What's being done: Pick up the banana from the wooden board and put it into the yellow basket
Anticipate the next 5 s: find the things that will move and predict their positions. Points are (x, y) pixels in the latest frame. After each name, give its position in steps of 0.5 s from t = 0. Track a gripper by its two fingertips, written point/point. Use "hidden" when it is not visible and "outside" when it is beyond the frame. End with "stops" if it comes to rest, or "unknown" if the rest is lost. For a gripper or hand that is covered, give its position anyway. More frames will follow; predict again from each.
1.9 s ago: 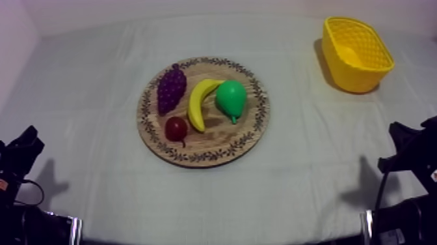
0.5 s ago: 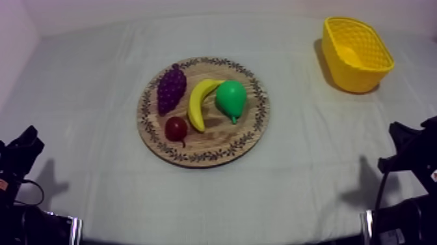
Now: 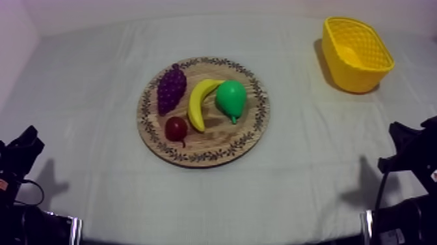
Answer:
robot's right gripper: (393, 126)/(393, 126) (393, 126)/(393, 126) (392, 126)/(393, 126) (390, 108)/(391, 108) (371, 58)/(372, 57) (316, 28)/(317, 28) (254, 16)/(255, 16) (207, 17)/(208, 17) (194, 43)/(195, 43) (183, 56)/(202, 48) (169, 70)/(218, 49)

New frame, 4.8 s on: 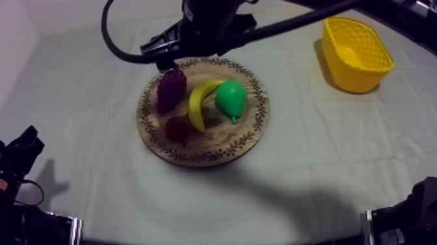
yellow banana: (199, 101) (199, 101) (199, 101) (201, 102) (206, 104) (221, 80) (277, 33) (342, 23) (354, 35) (353, 51) (352, 58)
robot's right gripper: (169, 72)/(217, 50) (174, 75)/(217, 58) (177, 93)/(214, 78) (178, 104)/(209, 91) (189, 101)/(203, 95) (199, 78)/(214, 73) (254, 26)/(270, 23) (327, 9)/(340, 8) (359, 28)/(371, 28) (340, 40)/(367, 38) (378, 24)/(382, 25)

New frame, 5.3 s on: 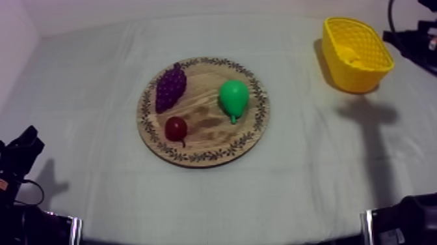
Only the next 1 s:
robot's right gripper: (398, 41)/(399, 42) (397, 106)/(397, 106) (394, 123)/(394, 123)

